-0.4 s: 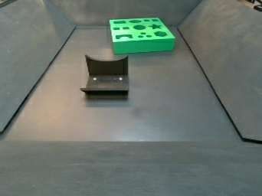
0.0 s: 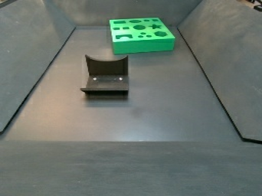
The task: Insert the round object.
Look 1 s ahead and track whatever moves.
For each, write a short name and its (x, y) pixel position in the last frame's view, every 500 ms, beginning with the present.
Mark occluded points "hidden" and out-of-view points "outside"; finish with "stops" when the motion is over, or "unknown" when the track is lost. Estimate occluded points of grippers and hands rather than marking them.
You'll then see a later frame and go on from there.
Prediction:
purple cylinder: hidden (142, 2) (141, 11)

